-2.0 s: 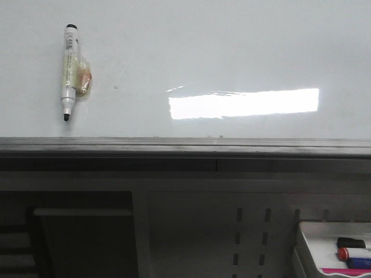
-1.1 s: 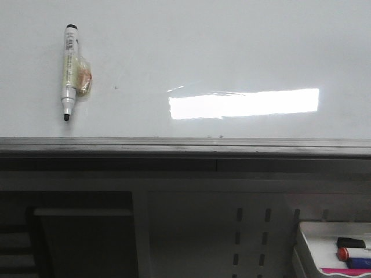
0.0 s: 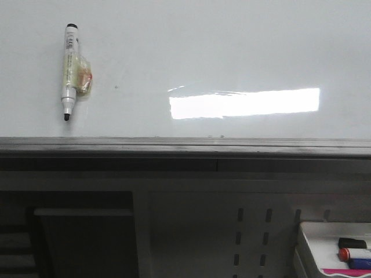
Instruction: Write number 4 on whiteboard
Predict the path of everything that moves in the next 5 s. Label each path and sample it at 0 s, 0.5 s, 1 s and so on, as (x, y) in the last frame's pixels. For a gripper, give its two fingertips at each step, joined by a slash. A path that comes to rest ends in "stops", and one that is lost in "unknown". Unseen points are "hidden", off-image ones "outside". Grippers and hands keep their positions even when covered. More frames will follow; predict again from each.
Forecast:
black marker with taped magnet: (71, 72) (71, 72) (71, 72) (71, 72) (71, 72) (82, 72) (121, 81) (153, 98) (158, 105) (163, 95) (169, 20)
robot's left gripper: outside outside outside outside (61, 90)/(93, 88) (71, 103)/(78, 101) (102, 121)/(106, 128) (121, 133)/(123, 143) (123, 138)/(125, 149) (104, 94)/(119, 134) outside/(19, 50)
robot's right gripper: outside outside outside outside outside outside (367, 19)/(369, 20) (205, 24)/(234, 29) (187, 47)/(196, 47) (194, 54)/(203, 54) outside

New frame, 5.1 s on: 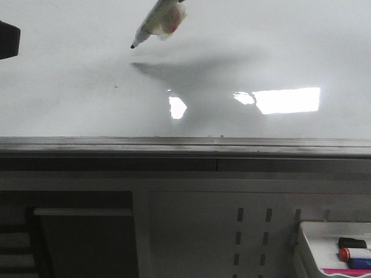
black marker with taped magnet: (170, 5) (171, 3) (172, 1) (174, 14) (183, 87) (118, 71) (112, 70) (107, 69) (77, 63) (56, 63) (65, 84)
robot's left gripper: outside/(14, 45) outside/(11, 49) outside/(11, 50) outside/(11, 50) outside/(13, 53) (60, 80)/(81, 110) (81, 98)/(87, 106) (83, 101)/(88, 109) (67, 90)/(73, 93) (49, 95)/(56, 93) (61, 117)/(68, 115)
robot's right gripper: outside (185, 25)/(192, 25) (232, 16)/(239, 16) outside (203, 53)/(210, 53) (146, 22)/(155, 23) (132, 17)/(141, 18) (131, 17)/(140, 18) outside outside outside

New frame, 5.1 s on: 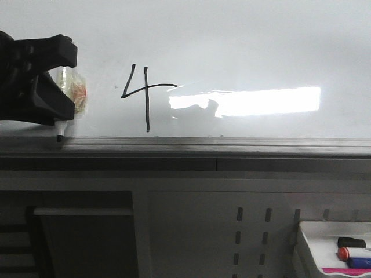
robot's left gripper: (61, 118)/(69, 115) (57, 112)/(75, 106) (19, 18)/(28, 13) outside outside outside outside stops

